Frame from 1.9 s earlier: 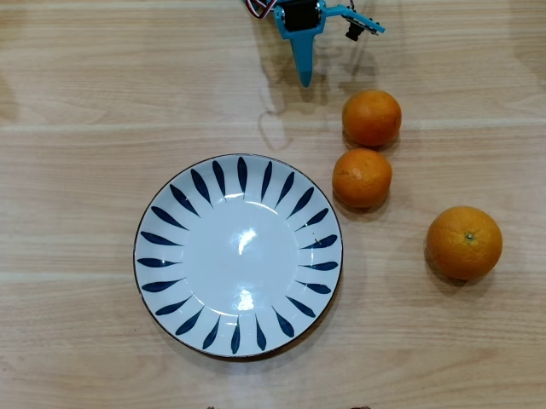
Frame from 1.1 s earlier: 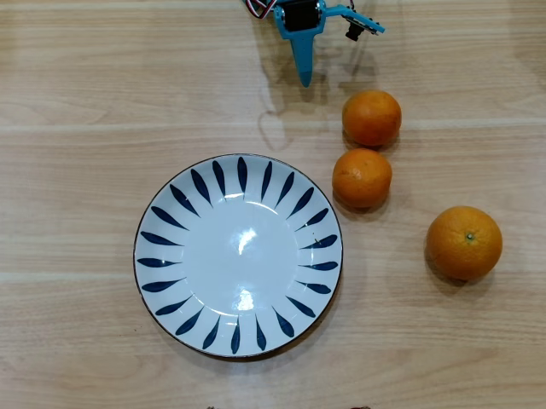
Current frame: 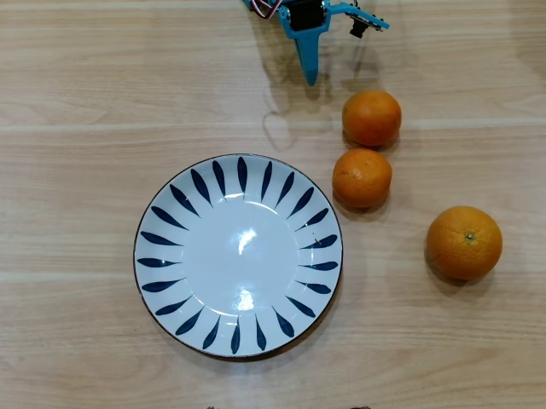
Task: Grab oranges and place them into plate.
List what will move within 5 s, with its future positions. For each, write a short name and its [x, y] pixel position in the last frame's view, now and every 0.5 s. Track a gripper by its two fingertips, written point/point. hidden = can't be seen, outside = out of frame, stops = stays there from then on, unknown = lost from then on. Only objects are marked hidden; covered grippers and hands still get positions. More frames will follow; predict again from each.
gripper: [310, 87]/[310, 87] [321, 72]/[321, 73] [405, 82]/[405, 82] [429, 42]/[429, 42] [412, 54]/[412, 54] [397, 56]/[382, 58] [418, 90]/[372, 99] [414, 89]/[369, 96] [419, 117]/[359, 129] [390, 110]/[333, 118] [401, 123]/[343, 132]

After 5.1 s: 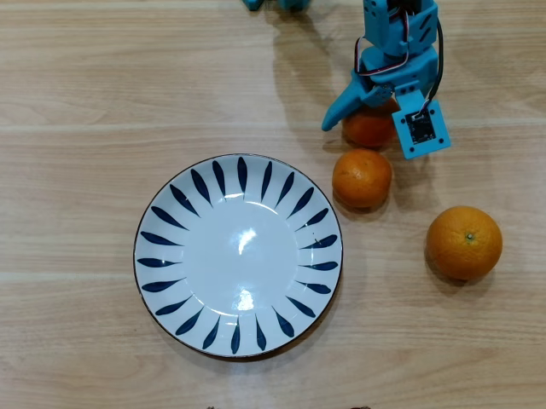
small dark orange: [372, 118] [379, 115] [353, 123] [275, 162] [253, 190] [245, 211] stops
gripper: [401, 123]/[343, 133] [401, 126]/[363, 132] [393, 115]/[351, 124] [303, 177]/[255, 185] [277, 207]/[233, 213] [299, 200]/[239, 212] [383, 127]/[343, 142] [411, 156]/[375, 171] [391, 156]/[338, 163] [396, 167]/[345, 170] [398, 178]/[348, 181]

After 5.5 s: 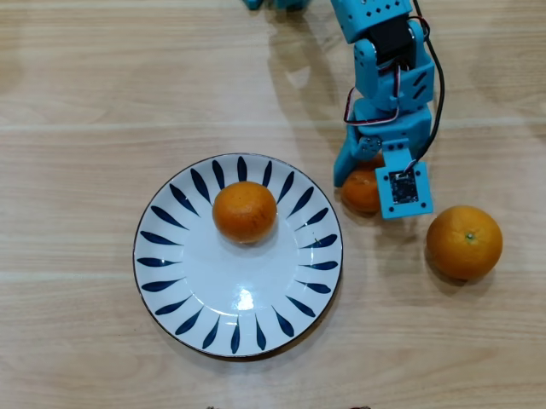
small orange: [369, 182] [333, 214] [299, 239] [301, 260] stops
gripper: [399, 182]/[361, 184] [387, 206]/[345, 220] [324, 243]/[282, 254] [337, 242]/[272, 257] [431, 202]/[394, 221] outside/[519, 152] outside/[476, 211] [505, 226]/[437, 258] [499, 242]/[434, 272] [494, 249]/[446, 270] [495, 248]/[448, 270]

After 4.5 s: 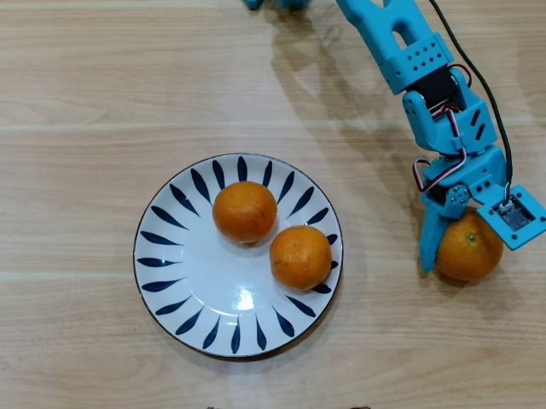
large orange: [466, 244] [465, 244] [372, 213] [278, 181] [201, 231] [182, 265] [175, 258] [172, 248] stops
gripper: [494, 249]/[446, 270] [495, 248]/[448, 270] [494, 219]/[443, 245] [313, 200]/[248, 210] [206, 252]/[143, 251] [214, 271]/[143, 272] [251, 247]/[190, 254] [303, 112]/[296, 118] [296, 92]/[296, 92] stops

